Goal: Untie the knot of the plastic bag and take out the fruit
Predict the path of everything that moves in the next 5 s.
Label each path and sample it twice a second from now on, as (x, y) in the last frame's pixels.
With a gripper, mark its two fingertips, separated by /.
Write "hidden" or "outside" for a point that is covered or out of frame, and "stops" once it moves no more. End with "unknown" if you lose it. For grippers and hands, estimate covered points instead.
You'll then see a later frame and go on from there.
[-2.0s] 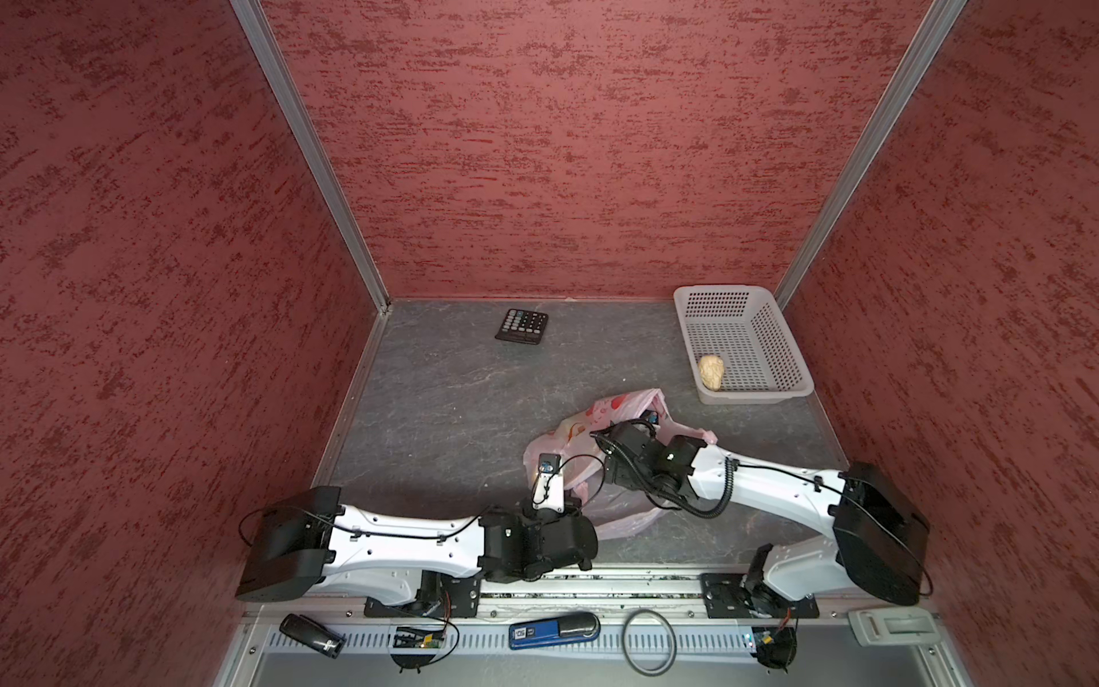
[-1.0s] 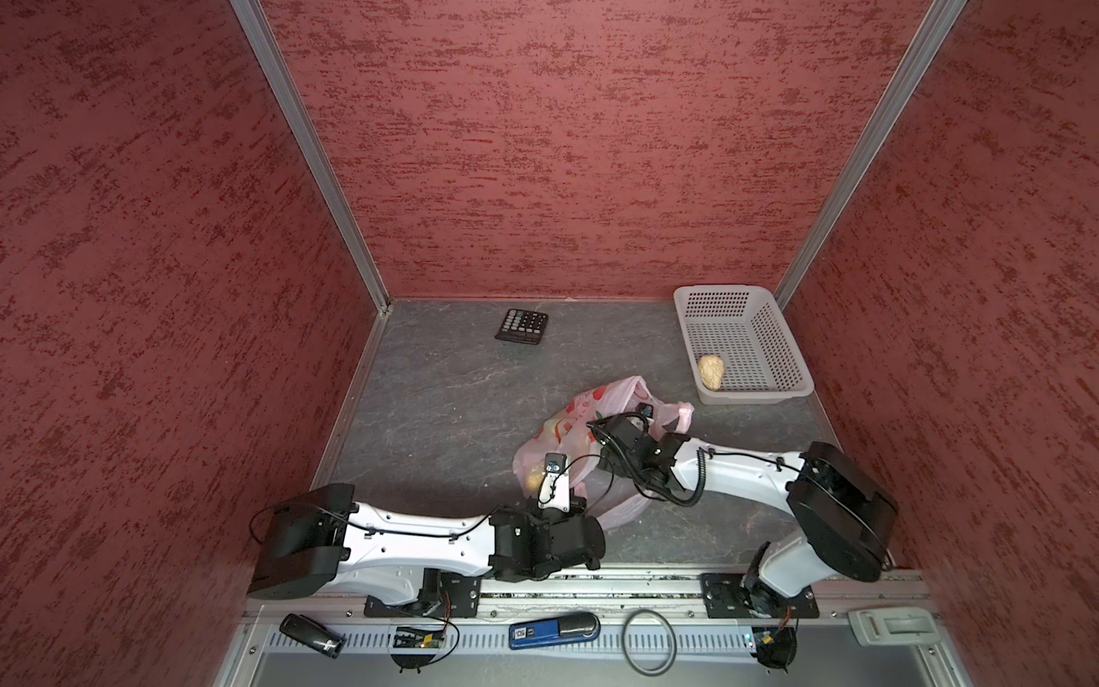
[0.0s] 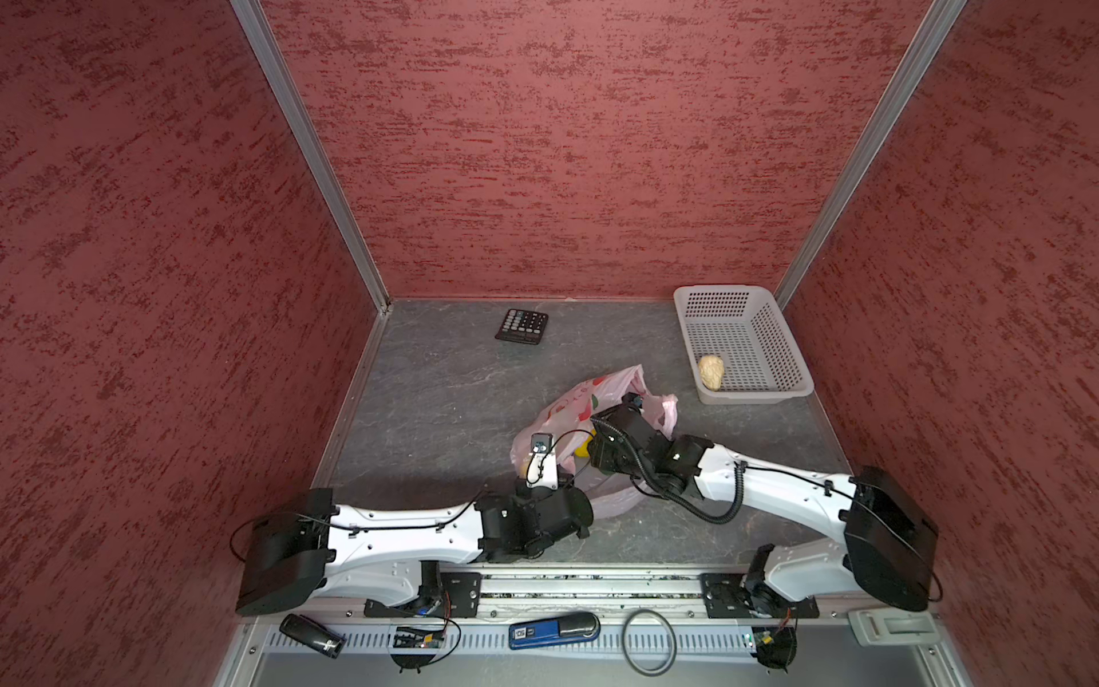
dark green avocado: hidden (592, 421) (618, 345) (701, 338) (729, 359) (733, 364) (735, 370) stops
robot's left gripper: (558, 466)/(558, 466) (557, 465)/(558, 465) (558, 469)/(559, 469) (546, 462)/(546, 462) (540, 456)/(541, 456) (543, 459)/(543, 460) (542, 458)/(542, 459) (540, 457)/(541, 457) (539, 451)/(540, 451) (537, 448)/(537, 448) (521, 444)/(553, 447)
robot's right gripper: (589, 447)/(613, 451) (582, 421)/(606, 424) (607, 340)/(630, 347) (702, 319)/(724, 330) (726, 350)/(747, 361) (725, 354)/(753, 367) (717, 341)/(751, 356) (629, 342)/(664, 346) (560, 389)/(597, 384) (582, 446)/(618, 436) (578, 448)/(613, 439)

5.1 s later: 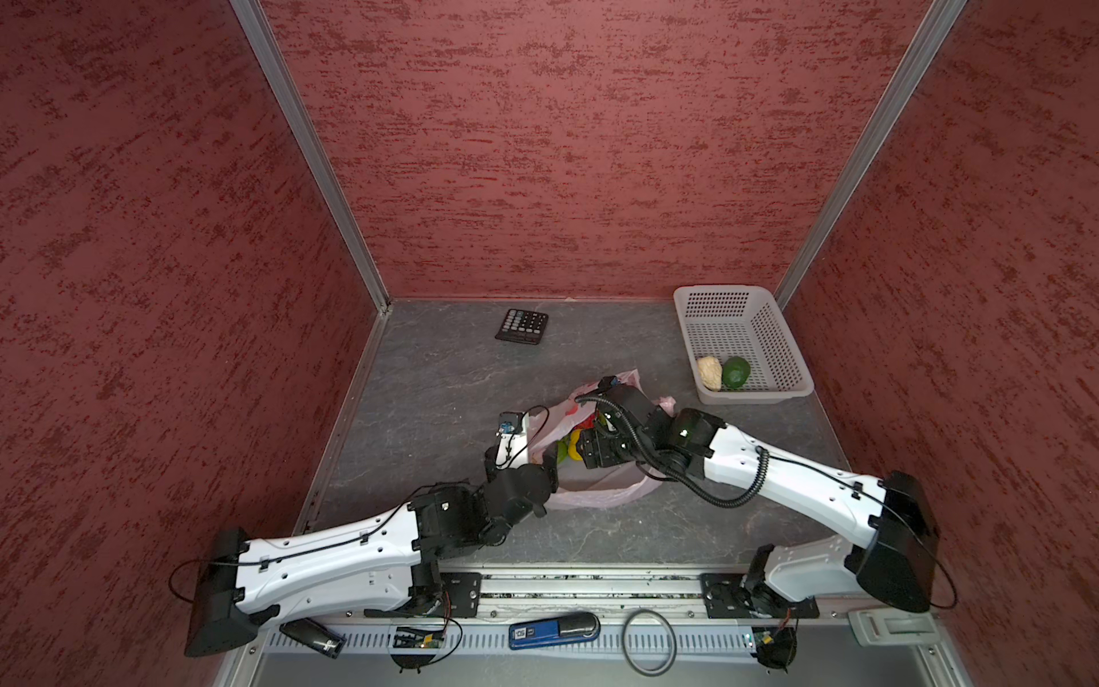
yellow fruit: (579, 445) (582, 445) (582, 446) (582, 448) (576, 448) (570, 444) (573, 441) (580, 425) (608, 378) (709, 325) (752, 358)
robot's left gripper: (519, 442)/(556, 446) (528, 425)/(543, 427) (529, 415)/(530, 415) (547, 455)/(548, 456) (544, 453)/(544, 454) (540, 450)/(541, 450) (537, 444)/(538, 444) stops
robot's right gripper: (577, 448)/(613, 439) (585, 458)/(621, 450) (602, 478)/(637, 472) (588, 462)/(625, 460) (570, 444)/(607, 450) (569, 440)/(593, 445) (568, 436)/(589, 440) (571, 438)/(592, 440) (597, 366)/(618, 371) (710, 312)/(728, 324) (753, 347)/(770, 360)

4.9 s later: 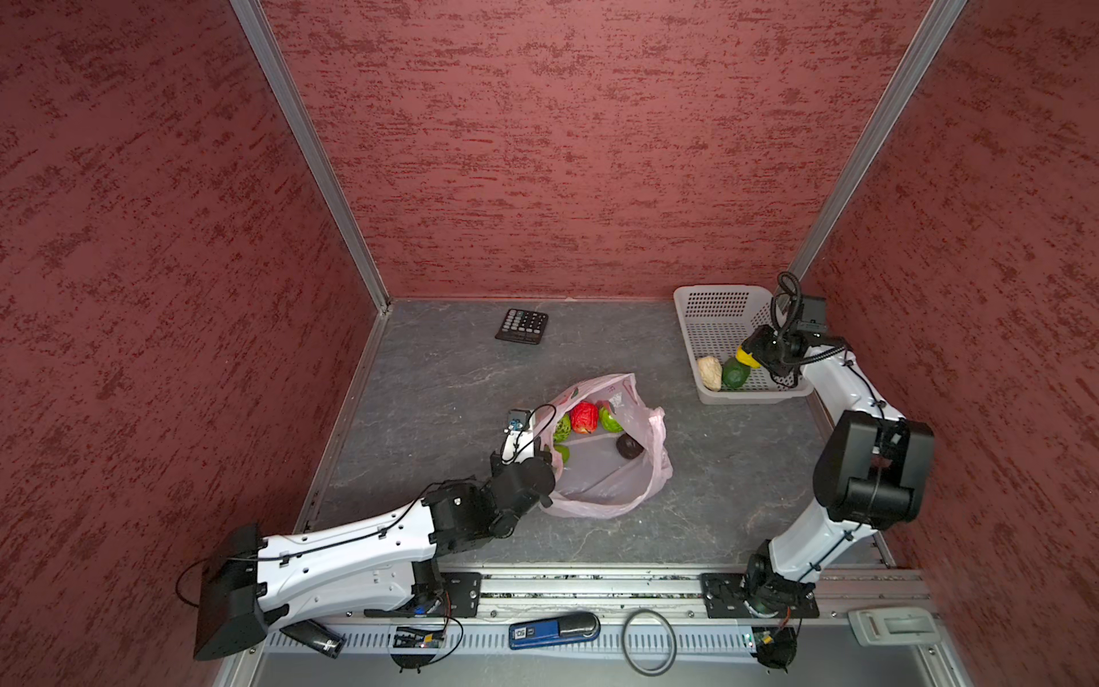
yellow fruit: (749, 354) (766, 376) (768, 378) (768, 378) hidden (768, 378) stops
robot's left gripper: (539, 441)/(539, 441) (539, 440)/(539, 440) (539, 441)/(539, 441) (539, 439)/(540, 439) (542, 434)/(542, 435) (541, 432)/(542, 432) (546, 432)/(547, 433) (552, 456)/(553, 457) stops
robot's right gripper: (745, 342)/(762, 355) (757, 353)/(787, 373) (752, 338)/(789, 359) (679, 334)/(719, 345) (572, 385)/(614, 380) (577, 466)/(621, 450) (579, 480)/(616, 470) (594, 447)/(629, 448) (612, 435)/(649, 437) (606, 433)/(644, 434) (611, 434)/(635, 434)

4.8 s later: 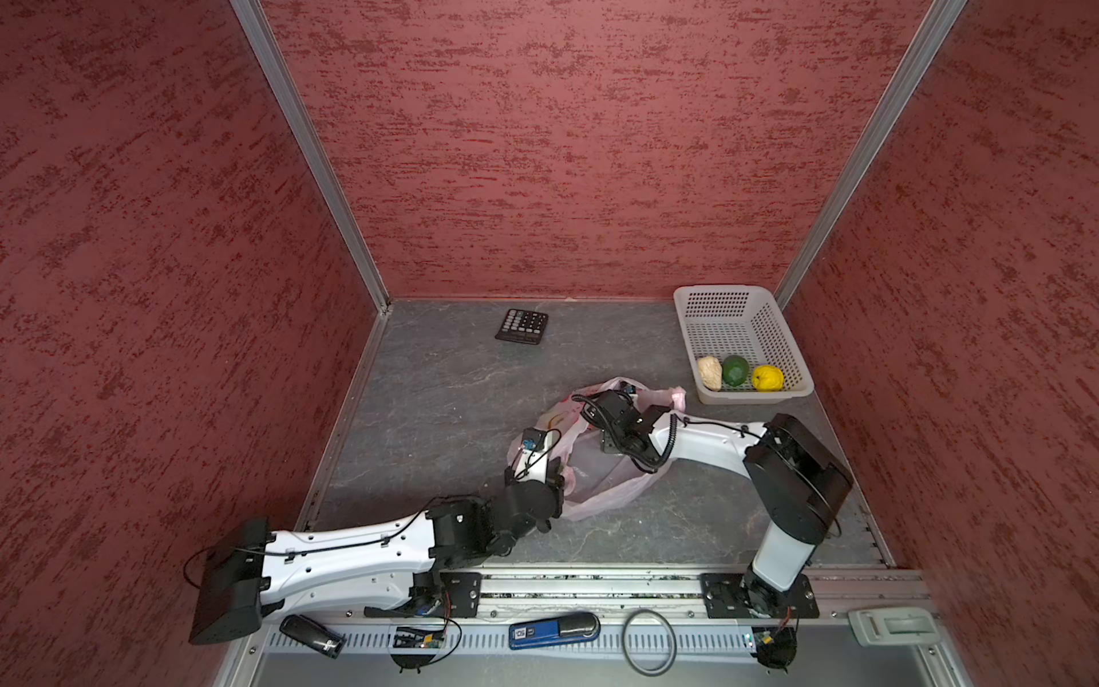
dark purple fruit: hidden hidden hidden (584, 436) (617, 395) (687, 332) (713, 335) (705, 336) (701, 335) (699, 335) hidden
robot's right gripper: (610, 435)/(639, 435) (608, 431)/(631, 431) (587, 444)/(610, 442) (571, 446)/(595, 443) (583, 405)/(609, 402) (679, 327)/(704, 335) (710, 330)/(731, 339) (702, 334)/(722, 343) (700, 334)/(725, 346) (692, 329)/(720, 340) (628, 336)/(660, 340)

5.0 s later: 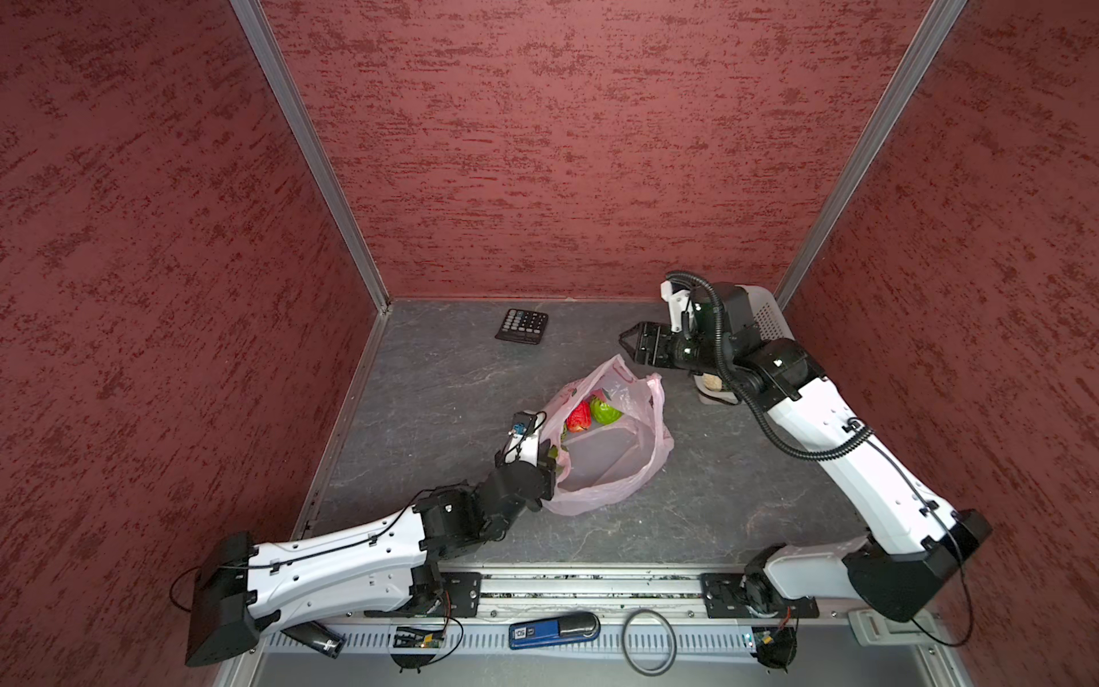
robot's right gripper: (622, 338)/(654, 341) (568, 391)/(602, 387) (547, 399)/(583, 393) (571, 440)/(606, 434) (576, 458)/(608, 451) (578, 447)/(608, 449) (573, 414)/(600, 426) (564, 403)/(591, 416) (567, 400)/(587, 412) (575, 411)/(596, 421) (578, 428)/(602, 433)

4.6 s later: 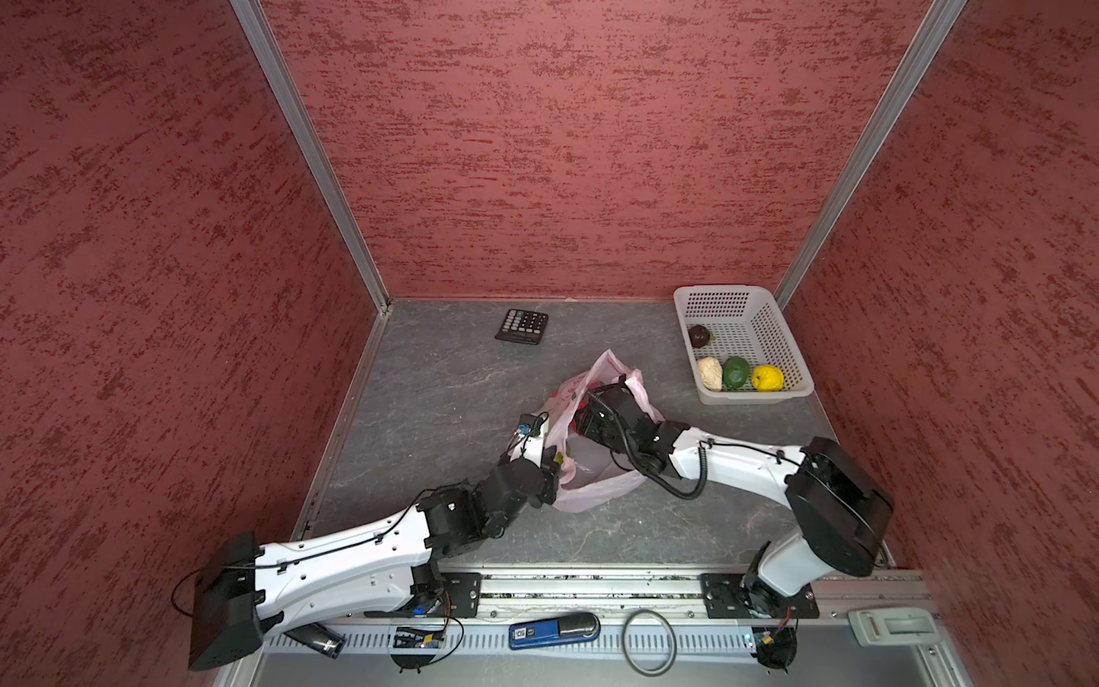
pink plastic bag: (598, 435) (607, 438) (616, 442) (624, 444) stops
red fruit: (586, 410) hidden hidden hidden (608, 402) (602, 385) (639, 321) (717, 314) (728, 334) (721, 342) (717, 347)
robot's left gripper: (555, 449)/(555, 449) (554, 447)/(555, 447) (568, 455)/(569, 455) (577, 461)/(578, 462) (576, 460)/(577, 460) (571, 442)/(572, 443) (572, 443)/(573, 444) (570, 442)/(570, 443) (569, 447)/(569, 447) stops
robot's right gripper: (576, 415)/(597, 424) (578, 428)/(602, 433) (584, 426)/(609, 430) (595, 410)/(620, 417) (600, 395)/(624, 404) (595, 394)/(619, 400) (628, 316)/(652, 326) (716, 303)/(738, 318) (725, 324)/(744, 338) (717, 329)/(744, 348) (725, 307)/(757, 327)

